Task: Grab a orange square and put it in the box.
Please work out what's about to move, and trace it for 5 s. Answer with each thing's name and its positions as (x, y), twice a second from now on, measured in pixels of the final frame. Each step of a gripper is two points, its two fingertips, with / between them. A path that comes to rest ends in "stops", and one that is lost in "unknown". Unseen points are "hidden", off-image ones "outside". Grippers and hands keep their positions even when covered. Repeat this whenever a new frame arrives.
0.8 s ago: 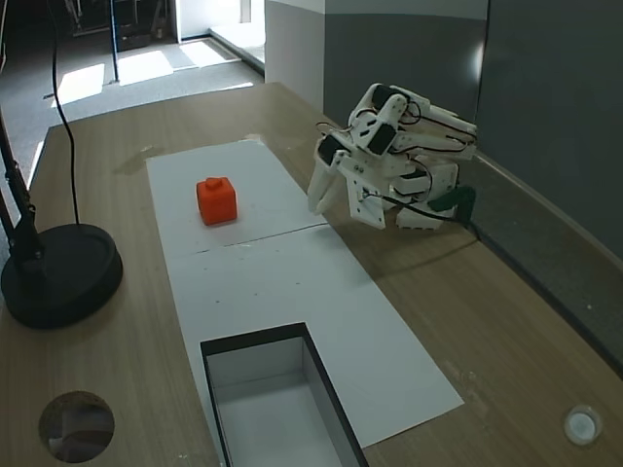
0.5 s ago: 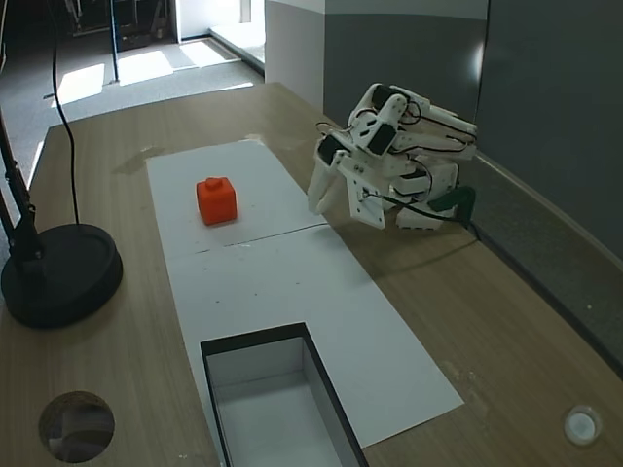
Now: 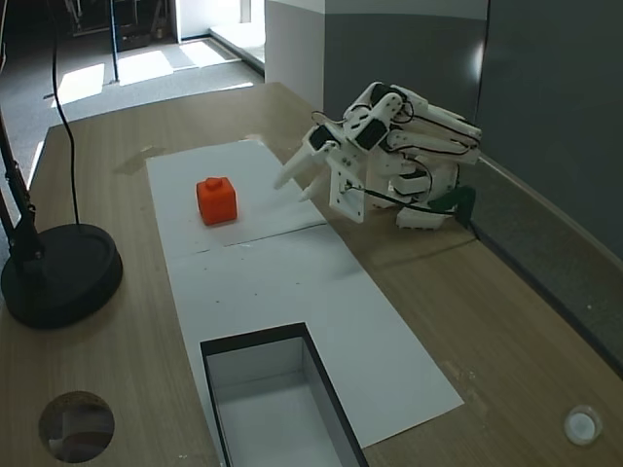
orange cube block: (216, 201) (216, 201) (216, 201) (216, 201) (216, 201) (198, 194) (257, 200) (281, 281) (291, 380) (300, 447) (304, 454)
white robot gripper: (275, 188)/(300, 200) (245, 169)/(283, 183) (215, 150)/(266, 165) (207, 173)/(249, 181) (198, 196)/(232, 197) (184, 193)/(218, 193) (268, 195)/(293, 196) (298, 236)/(320, 233) (308, 287)/(329, 279) (275, 239)/(288, 234) (277, 65)/(279, 68)

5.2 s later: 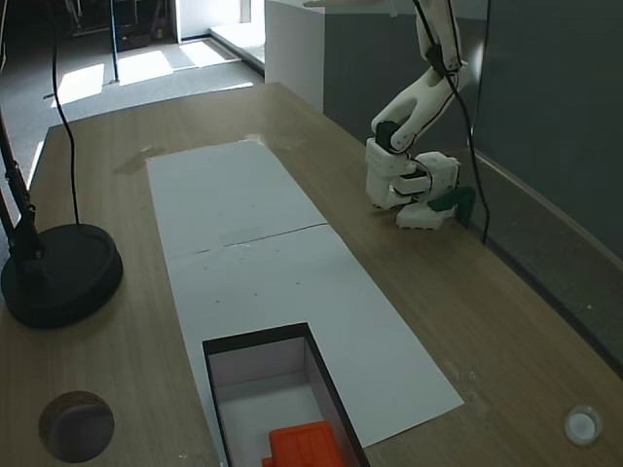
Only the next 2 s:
white robot gripper: (305, 1)/(304, 5) (328, 62)/(328, 69) (275, 71)/(274, 78) (253, 158)/(255, 163) (303, 215)/(309, 218)

